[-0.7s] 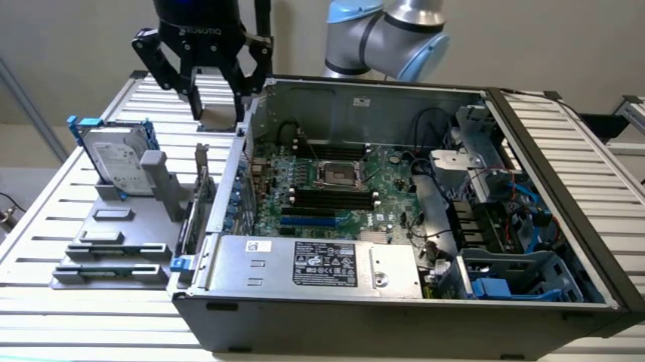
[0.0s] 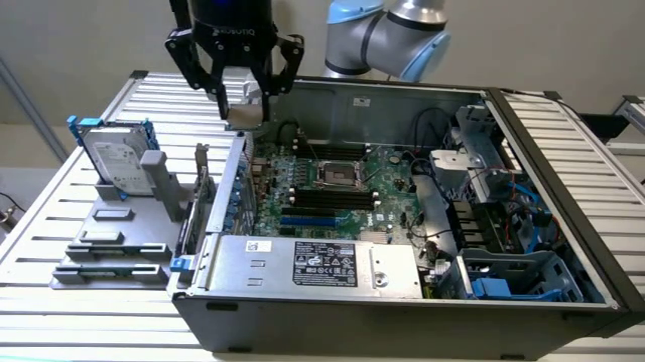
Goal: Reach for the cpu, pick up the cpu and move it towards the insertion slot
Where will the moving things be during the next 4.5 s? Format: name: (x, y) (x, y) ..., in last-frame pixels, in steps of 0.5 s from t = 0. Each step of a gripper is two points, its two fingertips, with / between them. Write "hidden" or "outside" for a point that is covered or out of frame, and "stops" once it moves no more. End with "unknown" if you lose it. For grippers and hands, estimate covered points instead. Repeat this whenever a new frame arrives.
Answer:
square silver cpu: (245, 117) (264, 115) (281, 114) (298, 112) (309, 109) (316, 106) (323, 102) (329, 101) (336, 101) (343, 101)
gripper: (270, 123)/(234, 120) (288, 122)/(253, 120) (306, 122)/(271, 119) (320, 120)/(286, 118) (330, 116)/(297, 114) (336, 112)/(304, 110) (341, 108)/(310, 106) (346, 104)/(317, 102) (353, 103)/(324, 101) (359, 105)/(331, 103)

